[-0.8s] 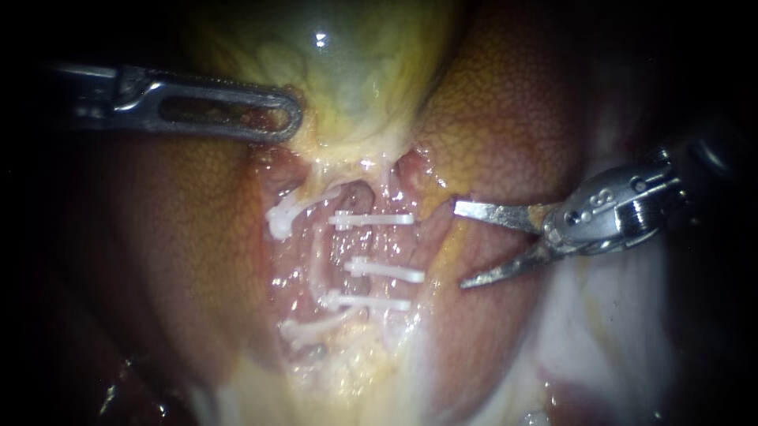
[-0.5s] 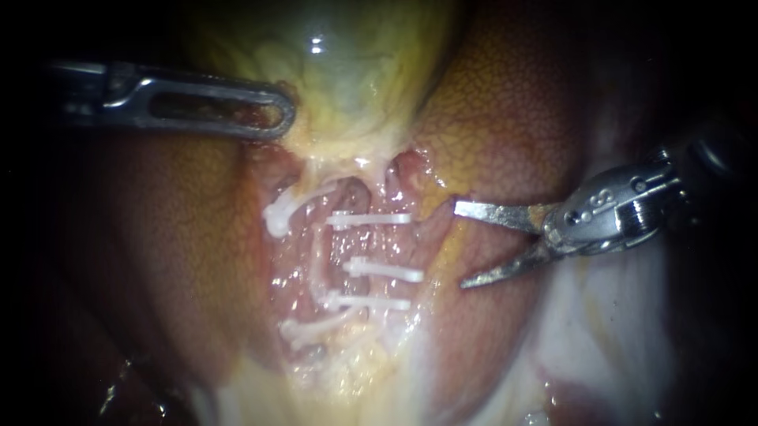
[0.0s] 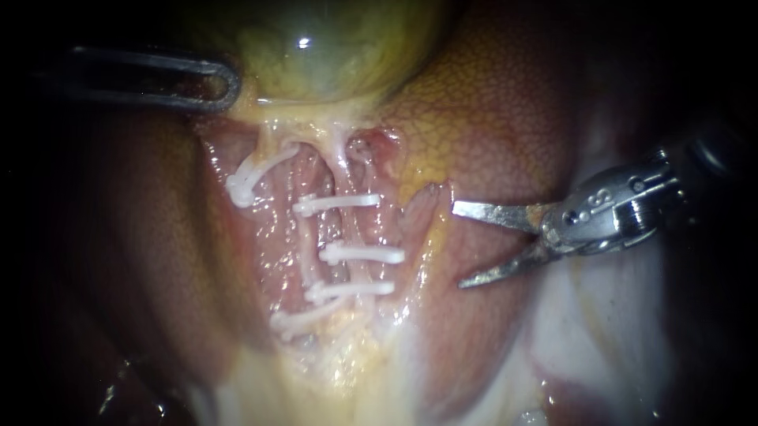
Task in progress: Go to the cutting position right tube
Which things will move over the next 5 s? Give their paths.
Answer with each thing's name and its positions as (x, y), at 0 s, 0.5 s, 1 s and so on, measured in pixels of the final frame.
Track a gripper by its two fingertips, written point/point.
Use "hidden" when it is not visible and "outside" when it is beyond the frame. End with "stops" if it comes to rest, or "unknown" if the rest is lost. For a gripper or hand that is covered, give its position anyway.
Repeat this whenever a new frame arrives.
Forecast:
white surgical clip: (336, 202) (336, 204) (335, 205) (335, 205) (332, 205) (329, 206) (326, 206) (322, 205) (324, 196) (341, 176) (351, 163)
white surgical clip: (361, 253) (361, 254) (360, 254) (360, 254) (357, 258) (355, 260) (355, 260) (355, 260) (358, 264) (373, 299) (381, 319)
white surgical clip: (351, 290) (350, 291) (349, 291) (349, 291) (347, 293) (344, 293) (343, 293) (342, 292) (346, 293) (381, 320) (403, 336)
right gripper: (454, 207)/(458, 285) (425, 200)/(417, 266) (398, 201)/(383, 258) (370, 215)/(359, 266) (343, 219)/(341, 272) (302, 226)/(316, 284) (270, 228)/(294, 289) (252, 222)/(281, 287) (244, 223)/(274, 284) (250, 229)/(261, 255) (253, 233)/(253, 238)

